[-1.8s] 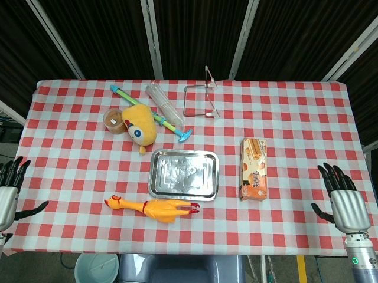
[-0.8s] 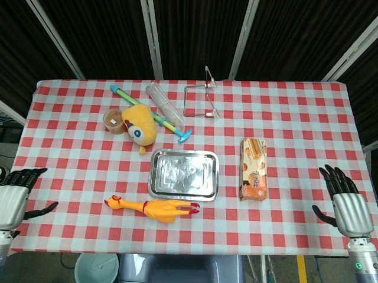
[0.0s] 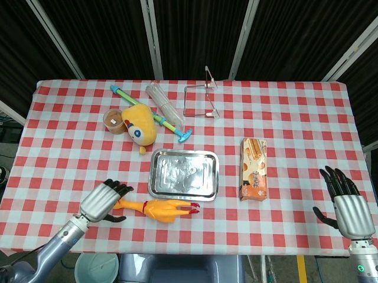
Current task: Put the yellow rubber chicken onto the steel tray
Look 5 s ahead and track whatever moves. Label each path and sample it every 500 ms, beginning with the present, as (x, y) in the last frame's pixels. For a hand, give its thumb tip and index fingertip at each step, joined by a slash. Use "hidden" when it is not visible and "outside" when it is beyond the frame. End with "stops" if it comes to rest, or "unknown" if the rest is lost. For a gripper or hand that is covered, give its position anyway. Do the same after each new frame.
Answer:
yellow rubber chicken: (155, 209) (155, 209) (156, 210) (159, 212) (156, 196) (169, 182) (182, 182) (193, 185) (195, 185) (198, 185) (200, 186)
left robot hand: (126, 218)/(133, 189) (138, 220)/(145, 194) (146, 219)/(152, 199) (151, 218)/(155, 203) (148, 203)/(152, 186) (161, 189)/(165, 171) (180, 190)/(184, 173) (197, 194)/(199, 177) (198, 194)/(201, 176) (200, 192)/(203, 175) (203, 193)/(206, 175)
right robot hand: (314, 208)/(320, 170) (316, 208)/(324, 170) (319, 209)/(327, 171) (319, 207)/(329, 169) (302, 208)/(311, 165) (256, 218)/(250, 172) (233, 214)/(226, 169) (222, 205)/(217, 162) (229, 199)/(226, 154) (232, 200)/(230, 153) (232, 199)/(230, 154)

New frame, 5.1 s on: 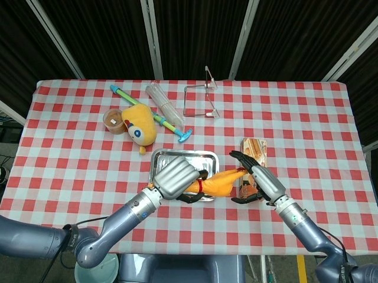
yellow rubber chicken: (201, 186) (202, 186) (202, 185) (202, 185) (202, 185) (206, 186) (206, 187) (207, 187) (206, 188) (195, 184) (177, 173)
left robot hand: (204, 193)/(206, 176) (204, 194)/(207, 176) (204, 193)/(207, 176) (205, 193)/(207, 175) (204, 191)/(207, 174) (207, 193)/(210, 176) (208, 194)/(210, 176) (210, 195)/(211, 176) (207, 196)/(210, 178) (197, 192)/(198, 175) (178, 180)/(177, 165)
right robot hand: (232, 199)/(230, 154) (230, 196)/(225, 169) (230, 195)/(226, 174) (231, 197)/(227, 173) (234, 208)/(228, 162) (232, 206)/(225, 161) (230, 196)/(223, 175) (231, 195)/(224, 175) (232, 199)/(224, 169) (258, 199)/(254, 158) (292, 190)/(299, 144)

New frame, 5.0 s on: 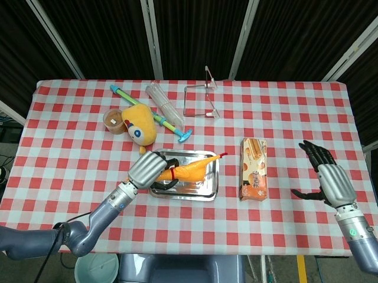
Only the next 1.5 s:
left robot hand: (178, 180)/(177, 165) (177, 178)/(177, 164) (176, 188)/(184, 156) (151, 186)/(154, 146)
right robot hand: (292, 190)/(299, 144) (295, 189)/(306, 142) (298, 190)/(311, 143) (307, 186)/(322, 142)

